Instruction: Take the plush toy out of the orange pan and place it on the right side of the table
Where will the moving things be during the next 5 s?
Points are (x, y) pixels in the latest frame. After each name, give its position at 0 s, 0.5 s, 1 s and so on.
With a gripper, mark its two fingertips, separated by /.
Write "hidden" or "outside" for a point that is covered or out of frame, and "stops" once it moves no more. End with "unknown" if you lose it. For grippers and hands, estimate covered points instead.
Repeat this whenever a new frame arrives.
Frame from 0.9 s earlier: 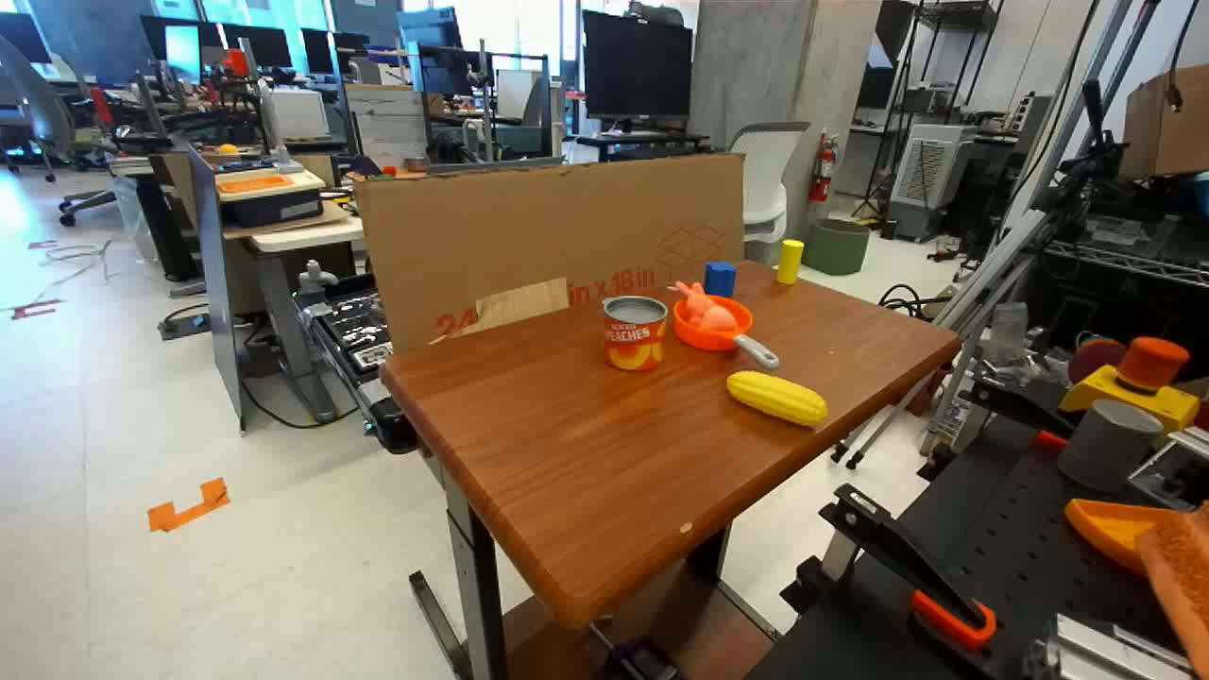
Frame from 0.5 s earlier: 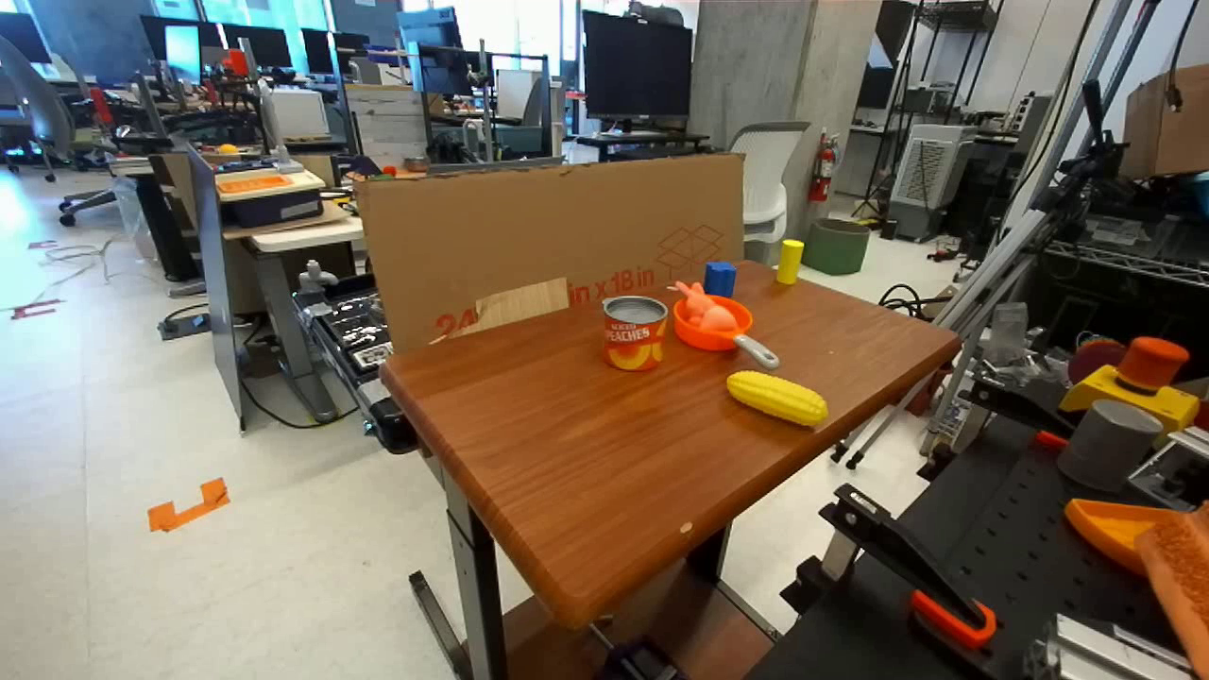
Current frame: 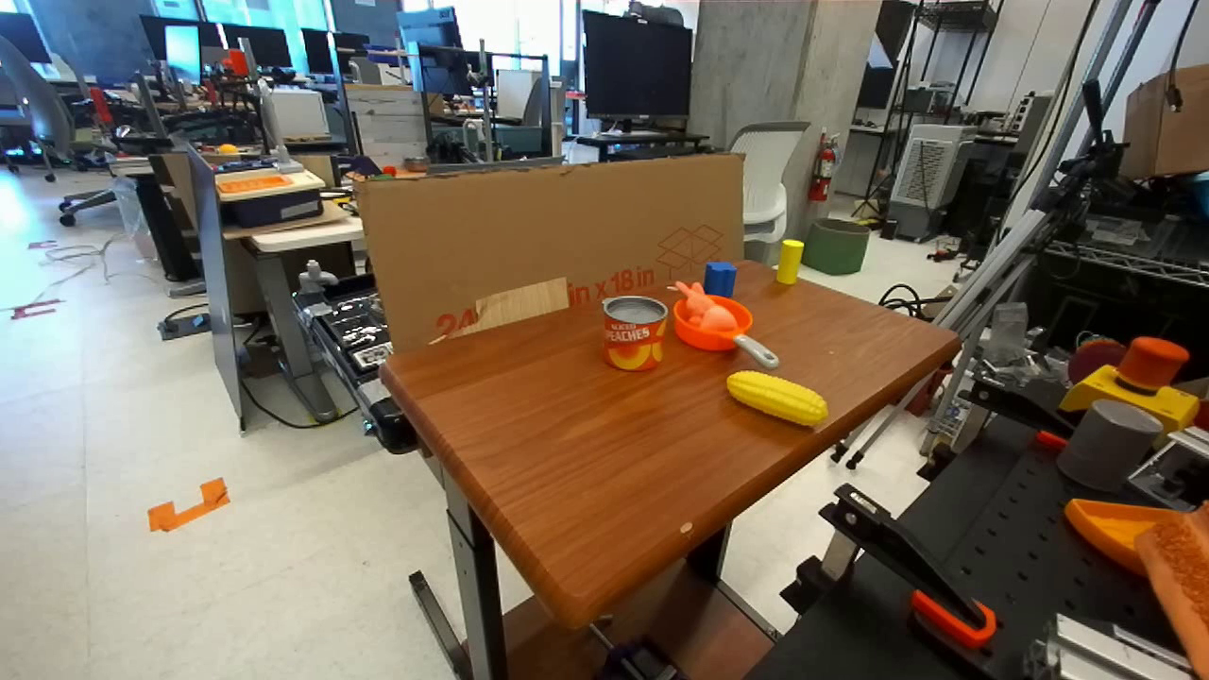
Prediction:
gripper: outside outside (988, 36)/(987, 29) (857, 124)/(846, 122) (815, 193)/(802, 202) (777, 255)/(763, 273) (721, 268)/(702, 284) (712, 283)/(690, 301) (702, 296)/(684, 309) (697, 304)/(692, 307) (697, 298)/(697, 298)

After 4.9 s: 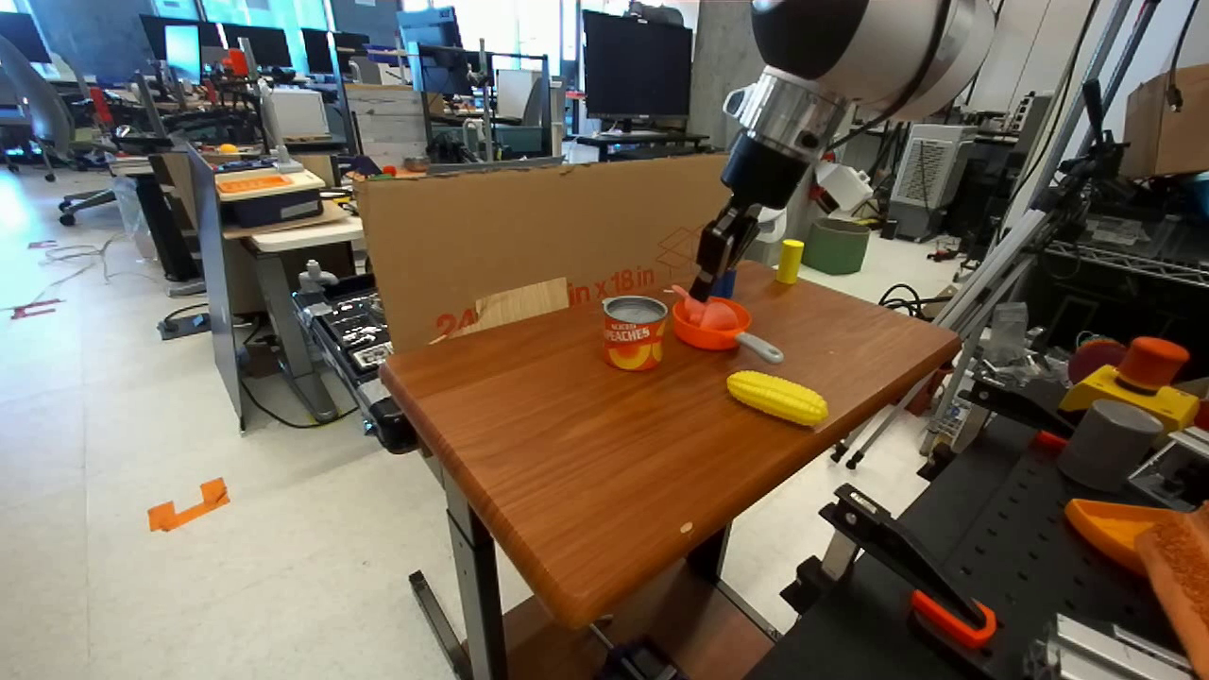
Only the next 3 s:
pink plush toy: (708, 312) (694, 287) (748, 178) (851, 133) (862, 209) (865, 286) (871, 306)
gripper: (698, 299)/(697, 299) (683, 273)/(683, 273) (737, 157)/(737, 157) (846, 110)/(845, 110) (852, 195)/(851, 195) (856, 282)/(856, 282) (876, 288)/(861, 292)

